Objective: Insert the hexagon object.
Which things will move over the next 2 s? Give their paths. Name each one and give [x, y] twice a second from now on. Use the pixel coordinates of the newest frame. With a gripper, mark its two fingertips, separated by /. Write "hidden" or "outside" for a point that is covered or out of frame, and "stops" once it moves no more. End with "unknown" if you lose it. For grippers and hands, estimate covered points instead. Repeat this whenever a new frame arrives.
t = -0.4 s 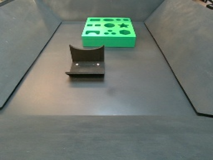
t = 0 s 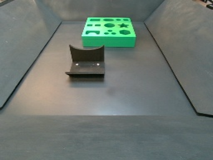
red hexagonal peg: hidden [124, 3] [124, 16] [124, 20] [126, 20]
robot gripper: outside outside [117, 13]/[130, 15] [118, 16]/[130, 18] [120, 16]/[133, 18]

